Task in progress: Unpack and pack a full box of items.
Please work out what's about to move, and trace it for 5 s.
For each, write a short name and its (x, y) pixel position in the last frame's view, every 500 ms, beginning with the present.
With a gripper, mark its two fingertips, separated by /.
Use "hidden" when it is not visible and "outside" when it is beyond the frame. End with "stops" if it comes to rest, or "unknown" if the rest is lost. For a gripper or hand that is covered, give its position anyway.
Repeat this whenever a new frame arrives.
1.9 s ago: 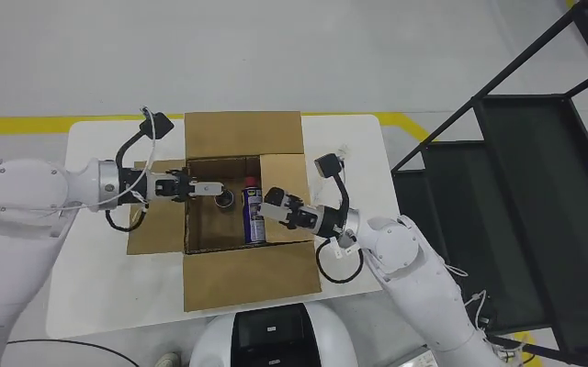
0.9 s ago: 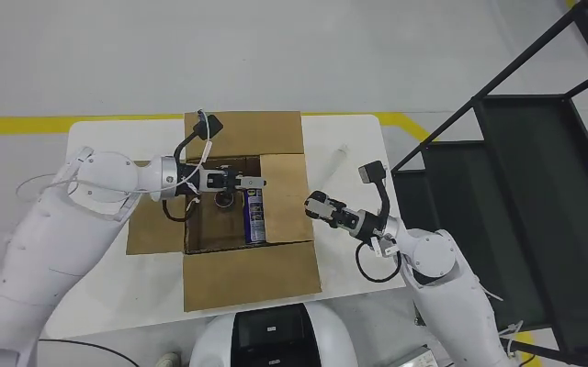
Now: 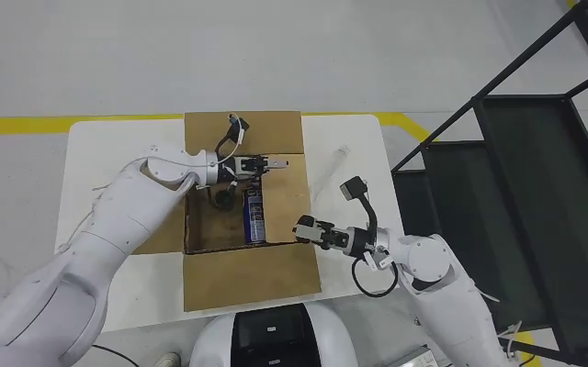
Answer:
robot's left gripper: (268, 175)/(287, 163) (284, 170)/(299, 162) (307, 172)/(321, 168) (304, 175)/(318, 174) (258, 173)/(249, 168) (194, 175)/(164, 170) (154, 181)/(115, 175) (146, 177)/(108, 170) (130, 175)/(85, 172) stops
robot's right gripper: (296, 230)/(297, 227) (288, 244)/(288, 235) (285, 261)/(287, 244) (302, 228)/(316, 221) (328, 203)/(344, 211) (330, 192)/(349, 206) (313, 198)/(338, 213) (314, 189)/(341, 199) (262, 210)/(306, 198) (254, 211)/(300, 195) (237, 221)/(283, 197)

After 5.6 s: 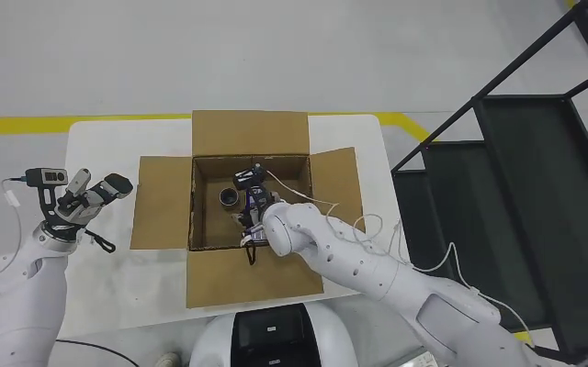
blue spray can with red cap: (257, 211) (256, 211) (254, 211) (252, 210) (250, 206) (269, 192) (282, 183) (287, 179) (348, 163) (402, 156) (417, 158)
robot's right gripper: (230, 218)/(276, 199) (231, 215)/(275, 199) (232, 216)/(273, 203) (240, 209)/(261, 203) (236, 206)/(259, 198) (251, 190)/(273, 180) (270, 182)/(291, 173) (270, 182)/(291, 173) (342, 154)/(360, 148) (415, 149)/(428, 151) (416, 149)/(428, 151)

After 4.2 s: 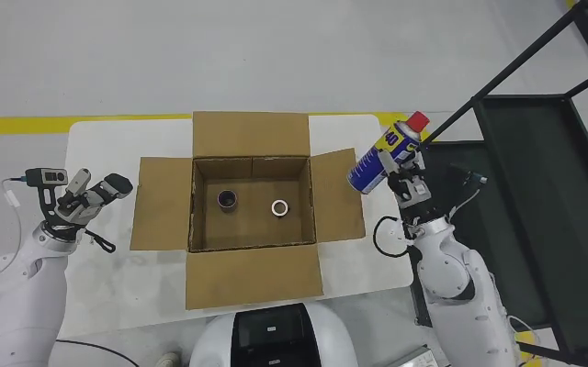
blue spray can with red cap: (387, 155) (413, 157) (416, 158) (410, 168) (396, 173) (386, 172) stops
robot's right gripper: (381, 149)/(396, 147) (415, 149)/(427, 151) (411, 150)/(426, 154) (403, 161)/(421, 165) (389, 168)/(409, 171) (378, 167)/(398, 169) (370, 173)/(398, 175) (370, 173)/(410, 178) (386, 159)/(430, 159) (310, 169)/(361, 143) (258, 200)/(304, 165)

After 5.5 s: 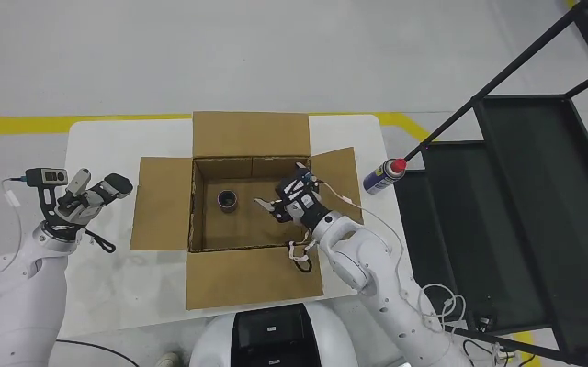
gray metal tube: (227, 201) (227, 201) (227, 201) (226, 201) (226, 200) (224, 199) (233, 199) (247, 201) (254, 201) (279, 203) (335, 210)
robot's right gripper: (253, 203)/(299, 166) (230, 208)/(269, 162) (207, 226)/(235, 179) (208, 224)/(236, 182) (210, 221)/(237, 184) (214, 202)/(224, 188) (223, 205)/(234, 188) (246, 206)/(258, 187) (246, 206)/(259, 187) (275, 201)/(290, 184) (348, 203)/(363, 191)

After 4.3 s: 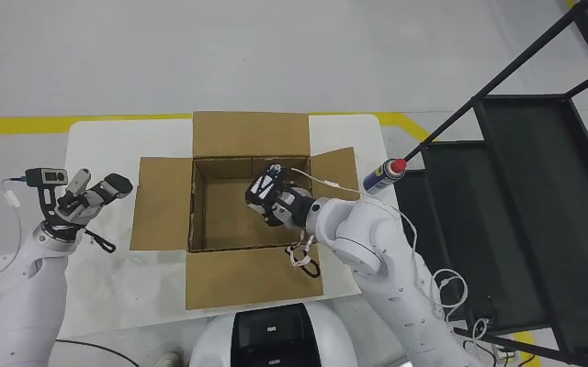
gray metal tube: (257, 200) (313, 207) (368, 215) (388, 219) (385, 220) (381, 222) (379, 223) (379, 223) (379, 223) hidden hidden
robot's right gripper: (251, 204)/(264, 185) (322, 200)/(338, 186) (379, 211)/(395, 202) (382, 224)/(395, 220) (371, 232)/(385, 230) (370, 221)/(385, 220) (372, 218)/(387, 218) (363, 219)/(397, 217) (369, 218)/(412, 214) (346, 204)/(395, 177) (258, 229)/(298, 182)

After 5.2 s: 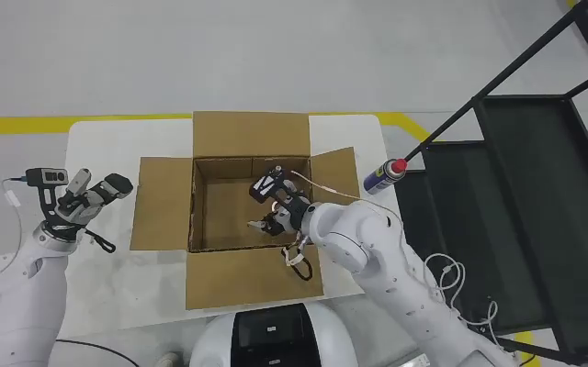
robot's right gripper: (247, 228)/(286, 186) (247, 227)/(286, 190) (248, 227)/(286, 190) (248, 227)/(286, 190) (248, 227)/(286, 190) (253, 224)/(289, 191) (260, 216)/(291, 193) (271, 210)/(294, 196) (275, 213)/(294, 201) (278, 209)/(279, 208) (277, 207)/(277, 207)

